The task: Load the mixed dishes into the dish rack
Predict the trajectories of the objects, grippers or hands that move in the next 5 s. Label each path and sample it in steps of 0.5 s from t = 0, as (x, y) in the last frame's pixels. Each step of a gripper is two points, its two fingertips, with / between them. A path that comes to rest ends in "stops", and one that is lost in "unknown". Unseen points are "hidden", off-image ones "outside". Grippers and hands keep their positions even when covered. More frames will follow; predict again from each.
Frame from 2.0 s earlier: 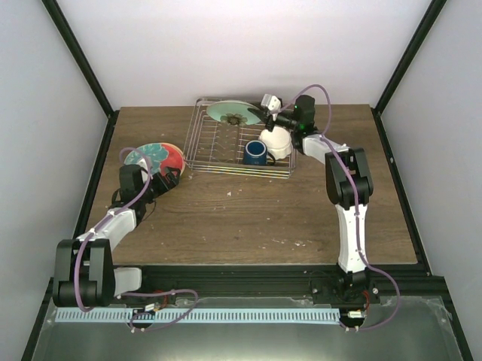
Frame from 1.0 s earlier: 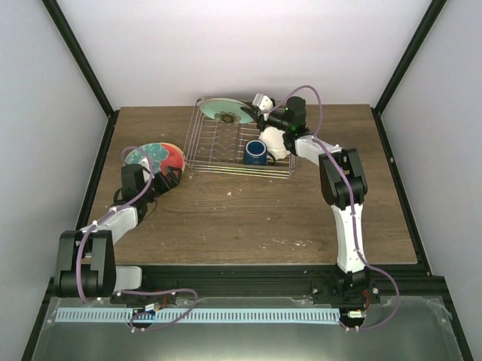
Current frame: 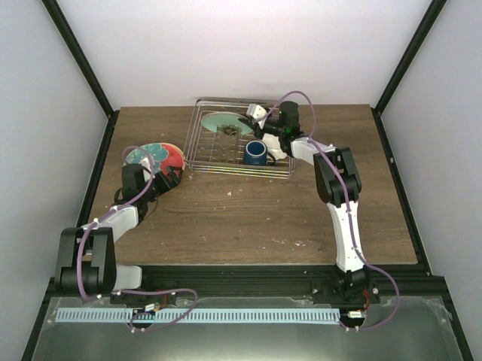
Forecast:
red and teal plate: (154, 166) (154, 166) (154, 166) (154, 166) (154, 166) (154, 166) (154, 165) (157, 170) (156, 173) (154, 173) (165, 175)
light orange plate: (158, 165) (158, 165) (158, 165) (158, 165) (158, 165) (158, 165) (159, 164) (162, 169) (163, 173) stops
robot's left gripper: (165, 179)/(182, 169) (165, 179)/(182, 169) (151, 178)/(170, 166) (130, 176)/(151, 161) (120, 183)/(139, 166) (133, 185)/(142, 173) (134, 176)/(136, 174) (132, 177)/(133, 176) (140, 183)/(140, 182) (130, 182)/(130, 181) (127, 175)/(128, 174)
robot's right gripper: (239, 119)/(240, 117) (236, 121)/(240, 109) (234, 134)/(240, 114) (246, 157)/(259, 143) (253, 165)/(266, 154) (254, 169)/(265, 159) (254, 172)/(265, 162) (254, 172)/(265, 163) (254, 173)/(265, 164) (254, 175)/(264, 166) (249, 177)/(265, 164)

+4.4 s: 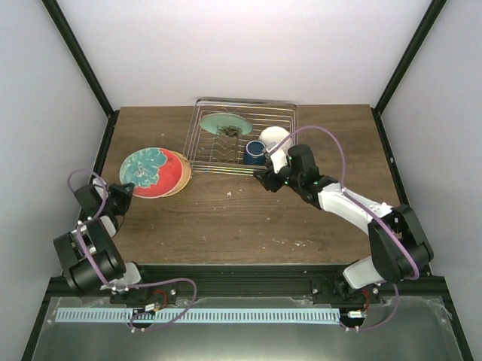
red and teal plate: (151, 173) (163, 175) (174, 177) (188, 182) (202, 188) (211, 190) (212, 190) (212, 190) (213, 190) (216, 187) (223, 172)
robot's left gripper: (132, 184)/(132, 183) (128, 177)/(128, 176) (146, 180)/(147, 179) (164, 186)/(164, 185) (182, 191)/(183, 191) (186, 190)/(186, 190) (187, 189)/(188, 189) (188, 188)/(190, 187) (184, 187)/(190, 184) (167, 180)/(187, 174) (136, 171)/(160, 162)
robot's right gripper: (254, 174)/(264, 165) (251, 177)/(266, 164) (243, 182)/(258, 168) (234, 186)/(240, 177) (232, 190)/(238, 184) (228, 186)/(232, 180) (226, 191)/(227, 187) (227, 190)/(228, 189) (226, 192)/(226, 192) (232, 188)/(233, 188) (242, 174)/(243, 172)

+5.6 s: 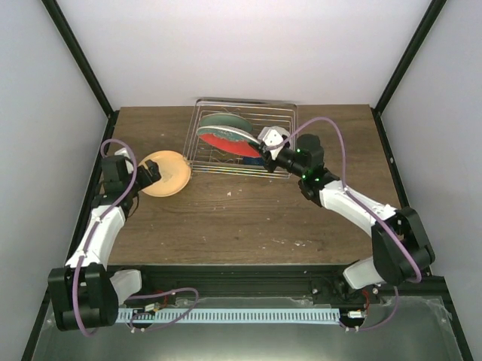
red and teal plate: (229, 141) (225, 142) (228, 130) (233, 133) (228, 131) (225, 138) stops
robot's left gripper: (134, 175)/(157, 164) (134, 177)/(157, 167) (134, 176)/(157, 165) (134, 175)/(157, 164) (136, 176)/(159, 165) (136, 177)/(159, 166) (135, 181)/(158, 170) (131, 194)/(154, 181) (133, 192)/(153, 180) (140, 186)/(146, 182) (140, 183)/(140, 183)
robot's right gripper: (250, 142)/(251, 140) (242, 145)/(243, 142) (246, 127)/(247, 124) (247, 131)/(247, 129) (242, 129)/(243, 127) (237, 135)/(238, 130) (238, 138)/(243, 124) (245, 156)/(252, 141) (250, 167)/(258, 156) (252, 168)/(259, 158) (254, 169)/(261, 160)

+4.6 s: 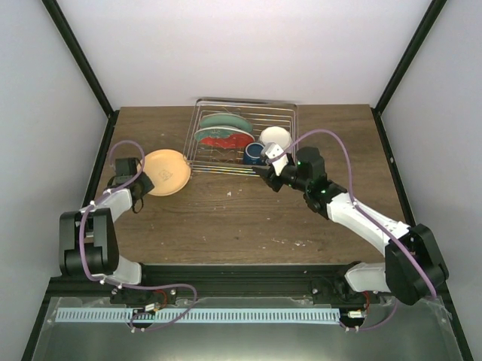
light orange plate: (163, 172) (161, 170) (158, 168) (165, 169) (192, 176) (204, 181) (205, 181) (207, 182) (211, 164) (215, 146) (221, 137)
robot's left gripper: (140, 185)/(145, 183) (139, 182)/(139, 182) (126, 179)/(126, 179) (136, 181)/(137, 181) (173, 185)/(173, 185) (176, 186)/(176, 186) (174, 185)/(180, 184) (169, 187)/(184, 182) (154, 185)/(178, 176) (154, 186)/(176, 177) (155, 189)/(178, 179)
robot's right gripper: (252, 168)/(259, 158) (254, 170)/(261, 160) (252, 171)/(261, 163) (239, 175)/(254, 161) (230, 181)/(240, 170) (222, 183)/(227, 177) (225, 179)/(226, 178) (227, 176)/(228, 175) (228, 156)/(229, 155) (240, 137)/(241, 135) (245, 129)/(246, 128)

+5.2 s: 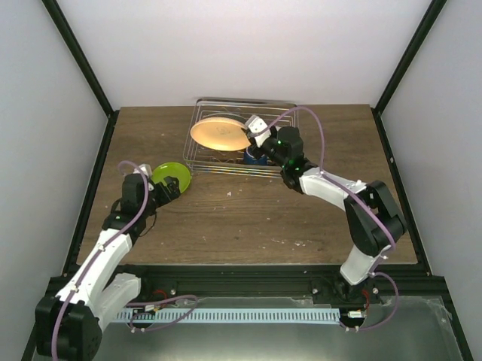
light orange plate: (222, 134) (221, 137) (223, 148) stops
small lime green plate: (170, 180) (170, 180) (170, 180) (170, 180) (170, 180) (170, 180) (170, 180) (174, 177) (171, 181) (171, 188) (179, 193)
robot's left gripper: (155, 190)/(177, 180) (156, 191)/(178, 180) (156, 190)/(178, 180) (156, 191)/(178, 180) (150, 194)/(172, 181) (143, 199)/(165, 183) (150, 195)/(164, 178) (160, 186)/(162, 184) (158, 191)/(158, 191) (152, 201)/(152, 201) (169, 200)/(169, 200)
robot's right gripper: (243, 128)/(244, 127) (240, 131)/(241, 129) (243, 140)/(244, 138) (247, 148)/(254, 139) (247, 159)/(259, 143) (253, 162)/(268, 148) (254, 168)/(269, 154) (254, 174)/(267, 161) (254, 175)/(267, 162) (242, 174)/(256, 161) (226, 181)/(236, 170)

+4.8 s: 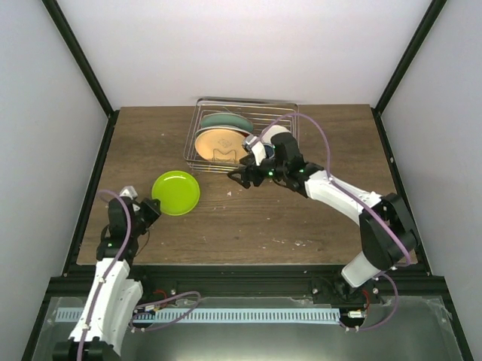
small lime green plate: (175, 193) (187, 193) (199, 194) (202, 194) (207, 187) (220, 168) (238, 151) (233, 151) (229, 152) (226, 152) (223, 156)
robot's left gripper: (158, 201)/(159, 201) (174, 197)/(175, 197) (180, 197)/(180, 197) (184, 197)/(185, 197) (174, 201)/(191, 193) (166, 198)/(186, 190) (173, 184)/(194, 179) (167, 183)/(188, 178) stops
robot's right gripper: (229, 175)/(240, 162) (225, 189)/(234, 181) (216, 195)/(222, 189) (214, 192)/(215, 192) (216, 190)/(216, 190) (239, 161)/(240, 160) (253, 149)/(254, 149) (247, 150)/(248, 149) (243, 147)/(243, 146) (239, 151)/(239, 150) (235, 155)/(237, 152)

